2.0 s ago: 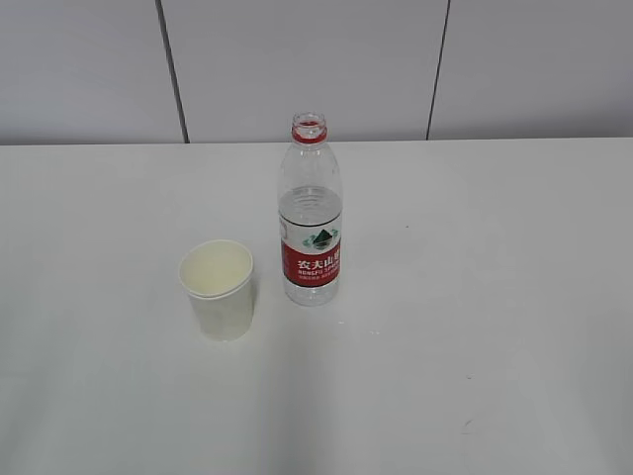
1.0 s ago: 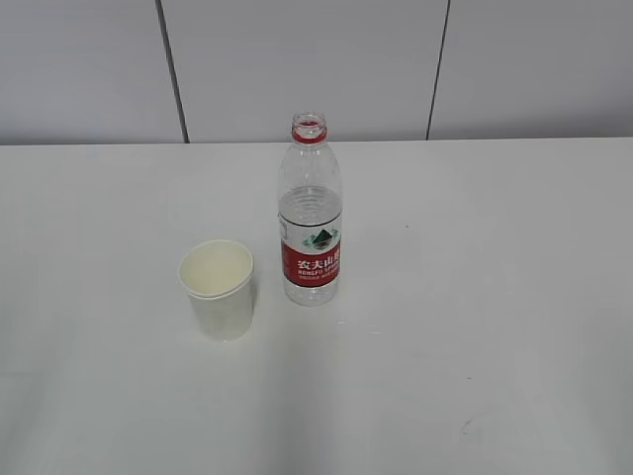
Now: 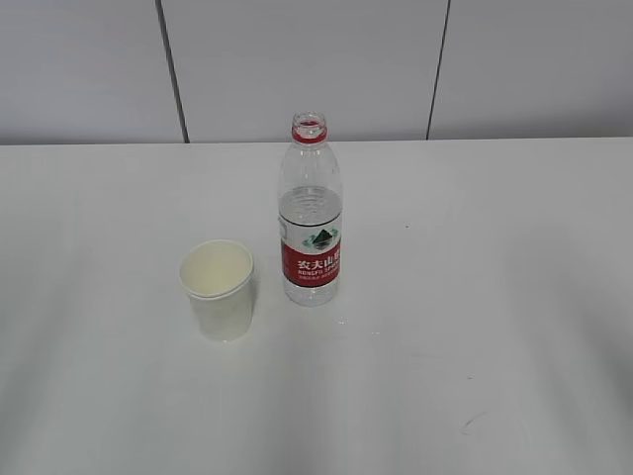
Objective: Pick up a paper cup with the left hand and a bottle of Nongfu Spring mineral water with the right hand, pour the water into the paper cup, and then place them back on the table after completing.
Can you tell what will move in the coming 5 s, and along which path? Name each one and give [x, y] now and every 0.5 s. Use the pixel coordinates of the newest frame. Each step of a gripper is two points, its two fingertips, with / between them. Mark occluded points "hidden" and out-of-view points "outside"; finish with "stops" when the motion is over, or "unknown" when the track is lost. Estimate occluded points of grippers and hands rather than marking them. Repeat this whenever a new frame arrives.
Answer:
robot's left gripper: outside outside [22, 207]/[78, 214] [34, 214]/[88, 222] [35, 214]/[87, 222] [36, 214]/[86, 222] [36, 214]/[86, 222] [36, 214]/[86, 222] [36, 215]/[86, 222] [36, 215]/[86, 222] [51, 219]/[101, 232]
robot's right gripper: outside [556, 177]/[606, 156] [503, 198]/[545, 178] [502, 182]/[544, 161] [502, 182]/[544, 161] [502, 183]/[543, 160] [504, 193]/[544, 168] [513, 186]/[561, 169] [460, 184]/[503, 168] [457, 186]/[499, 167] [434, 205]/[473, 187]

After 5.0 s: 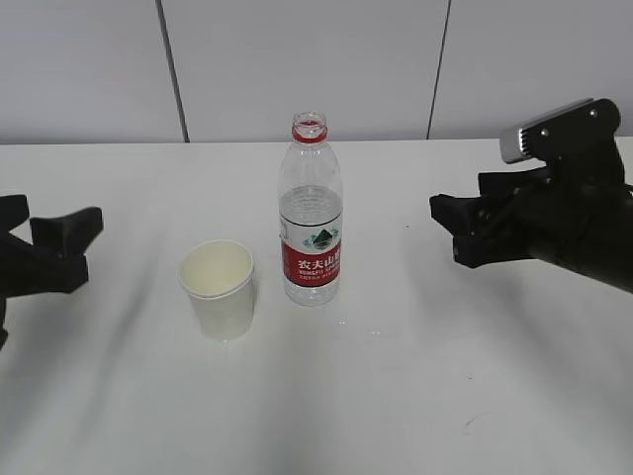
white paper cup: [219, 289] [219, 289] [219, 289] [217, 288] [215, 286] [212, 283] [207, 280] [206, 279] [206, 279] [204, 278] [199, 261]
clear water bottle with red label: [311, 215] [311, 215] [311, 215] [311, 215] [311, 215] [310, 214] [309, 214] [309, 214] [309, 214] [309, 212] [317, 203]
robot's left gripper: [44, 212]/[94, 222] [113, 295]/[154, 318] [164, 308]/[202, 337] [196, 283]/[231, 311] [201, 281]/[230, 304] [200, 280]/[226, 300] [194, 277]/[221, 294] [193, 276]/[220, 294] [194, 276]/[220, 294] [193, 277]/[220, 293] [186, 251]/[214, 267]
robot's right gripper: [437, 205]/[476, 186] [422, 204]/[460, 186] [422, 203]/[460, 186] [416, 207]/[454, 190] [389, 229]/[423, 210] [361, 249]/[392, 226] [329, 247]/[362, 216] [309, 257]/[339, 226] [286, 237]/[316, 205] [289, 231]/[314, 206] [299, 220]/[322, 201]

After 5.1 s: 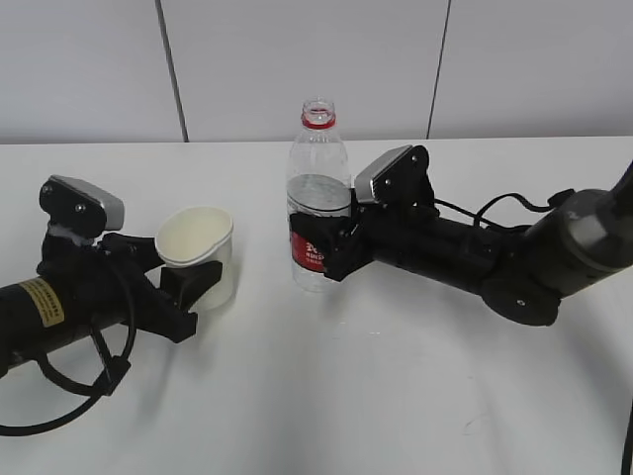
white paper cup: [198, 256] [207, 269] [209, 270] [213, 274] [218, 280] [224, 287] [226, 290] stops
clear water bottle with red label: [319, 201] [310, 178] [300, 163] [288, 160] [280, 159] [278, 162] [276, 163] [275, 164] [274, 163] [275, 159] [276, 158]
robot's left gripper: [186, 254]/[214, 271] [195, 264]/[221, 281] [196, 265]/[222, 283] [197, 266]/[223, 284] [208, 276]/[232, 297] [211, 279]/[234, 301] [214, 282]/[236, 306] stops
robot's right gripper: [301, 216]/[324, 197] [301, 197]/[320, 170] [293, 180]/[305, 146] [287, 162]/[292, 125] [284, 166]/[283, 128] [285, 164]/[280, 129] [286, 162]/[278, 128] [286, 161]/[277, 127] [285, 160]/[277, 126] stops

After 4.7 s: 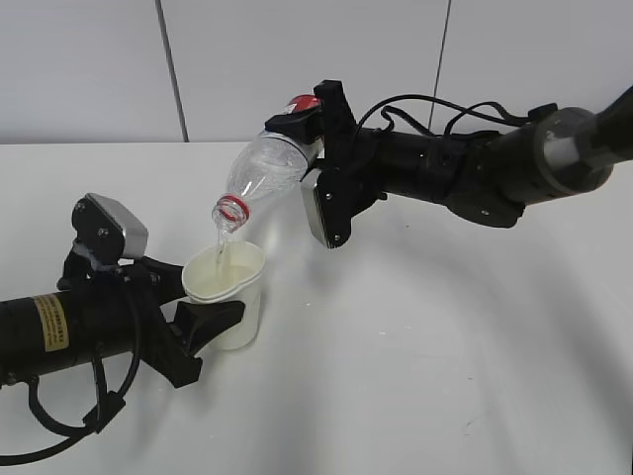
white paper cup: [226, 294] [226, 293] [227, 287] [221, 264] [210, 251] [205, 241] [211, 239] [212, 242] [212, 246] stops
clear water bottle with red label: [276, 158] [276, 158] [280, 152] [298, 158] [327, 170] [348, 183] [346, 198] [349, 199] [351, 200] stops
robot's left gripper: [213, 286]/[235, 309] [214, 285]/[235, 307] [216, 279]/[237, 302] [209, 258]/[233, 278] [192, 242]/[218, 259] [195, 228]/[222, 242] [201, 236]/[227, 249] [203, 249]/[228, 262] [180, 264]/[220, 280] [121, 281]/[167, 294] [21, 263]/[74, 267]
robot's right gripper: [287, 155]/[279, 122] [287, 155]/[279, 122] [289, 150]/[283, 116] [288, 175]/[302, 140] [313, 179]/[339, 160] [331, 203]/[358, 188] [325, 213]/[352, 197] [323, 215]/[352, 198] [328, 223]/[371, 201] [402, 236]/[452, 223] [517, 212]/[571, 212]

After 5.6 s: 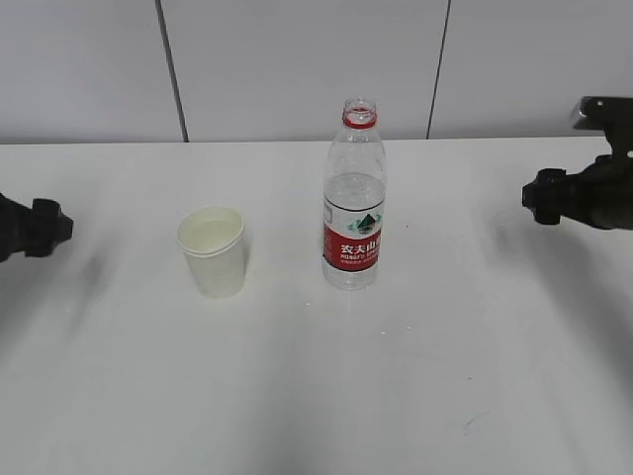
robot's left gripper: [11, 222]/[64, 227] outside/[10, 210] outside outside outside outside stops
robot's right gripper: [532, 199]/[584, 199] [567, 203]/[624, 198] [595, 229]/outside outside outside outside outside stops

